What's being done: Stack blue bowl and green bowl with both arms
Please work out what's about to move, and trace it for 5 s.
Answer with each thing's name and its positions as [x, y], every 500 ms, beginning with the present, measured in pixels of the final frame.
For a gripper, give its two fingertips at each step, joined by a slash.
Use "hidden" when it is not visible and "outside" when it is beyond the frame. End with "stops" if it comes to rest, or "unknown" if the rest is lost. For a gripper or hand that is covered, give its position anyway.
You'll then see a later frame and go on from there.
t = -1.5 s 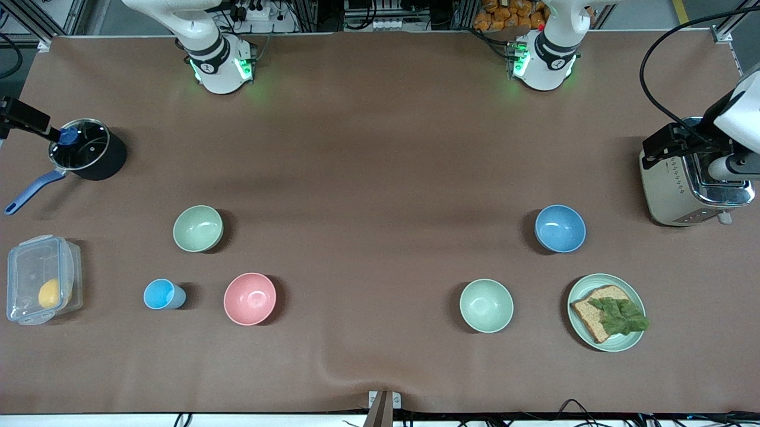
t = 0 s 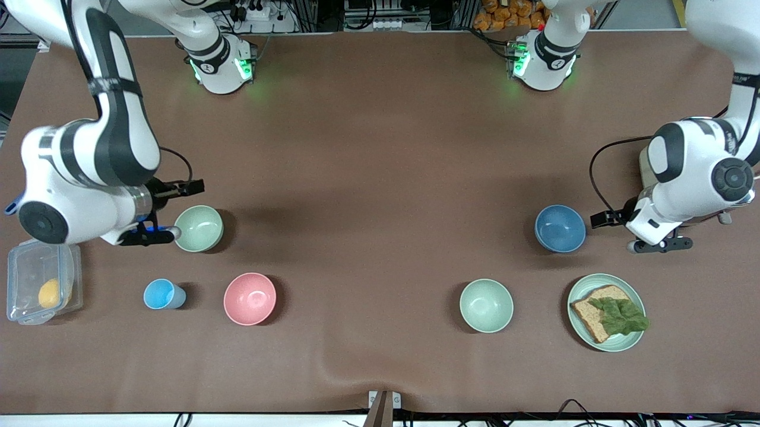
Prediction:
green bowl: [198, 229] [198, 229] [198, 229] [198, 229] [200, 229] [217, 229] [273, 231] [318, 235] [362, 232] [391, 230] [392, 231]
blue bowl: [559, 229] [559, 229] [559, 229] [559, 229] [562, 229] [565, 234] [565, 234] [566, 237] [570, 240] [568, 243] [555, 242]
robot's left gripper: [593, 226]/[626, 223] [581, 233]/[612, 230] [579, 233]/[606, 230] [577, 233]/[599, 230] [581, 232]/[590, 231] [585, 233]/[586, 232] [585, 233]/[586, 233] [586, 235]/[588, 234] [591, 237]/[593, 237] [593, 243]/[595, 243] [581, 242]/[583, 242]
robot's right gripper: [167, 186]/[201, 183] [146, 211]/[177, 213] [146, 221]/[173, 225] [165, 232]/[190, 235] [176, 230]/[196, 232] [190, 229]/[192, 229] [244, 230]/[246, 230] [303, 228]/[305, 229] [352, 225]/[354, 226] [377, 220]/[379, 221] [376, 220]/[383, 224]

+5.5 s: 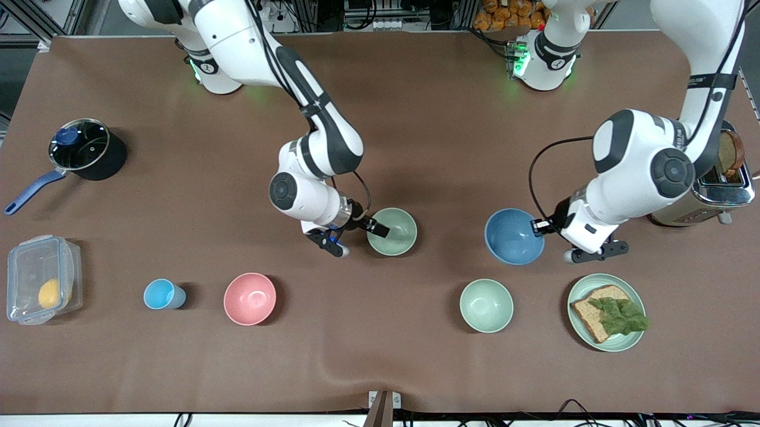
blue bowl: [514, 236] [473, 231] [444, 232] [419, 234] [405, 232] [395, 229] stops
robot's left gripper: [537, 234]/[538, 234] [501, 226]/[502, 226] [458, 224]/[459, 224] [440, 227]/[441, 227] [425, 224]/[426, 223] [414, 221]/[415, 221] [411, 218]/[413, 217] [410, 221]/[411, 220] [410, 221]/[411, 220] [403, 226]/[420, 218] [411, 243]/[439, 230]
robot's right gripper: [364, 218]/[387, 231] [343, 218]/[368, 231] [342, 231]/[358, 254] [352, 236]/[367, 260] [359, 236]/[374, 259] stops

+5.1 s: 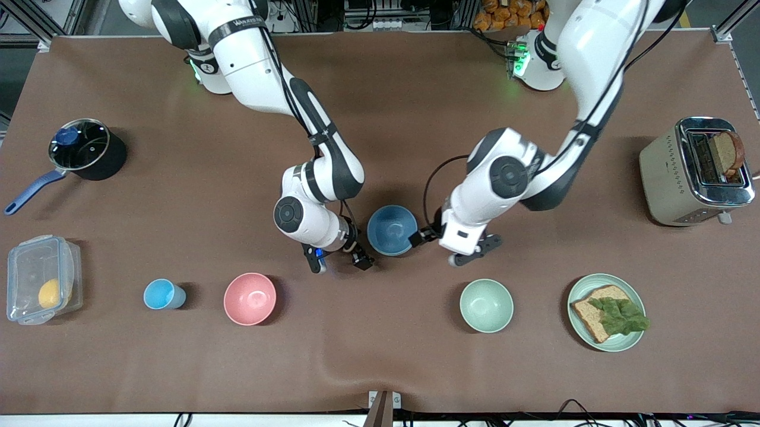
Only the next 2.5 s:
robot's left gripper: [419, 246]/[447, 231] [518, 231]/[552, 212] [581, 191]/[627, 179] [628, 176]/[677, 168] [624, 162]/[673, 158] [636, 162]/[686, 158]
robot's right gripper: [359, 234]/[372, 261] [350, 234]/[364, 260] [298, 234]/[320, 257] [230, 237]/[258, 256] [166, 221]/[201, 232] [122, 190]/[165, 196]

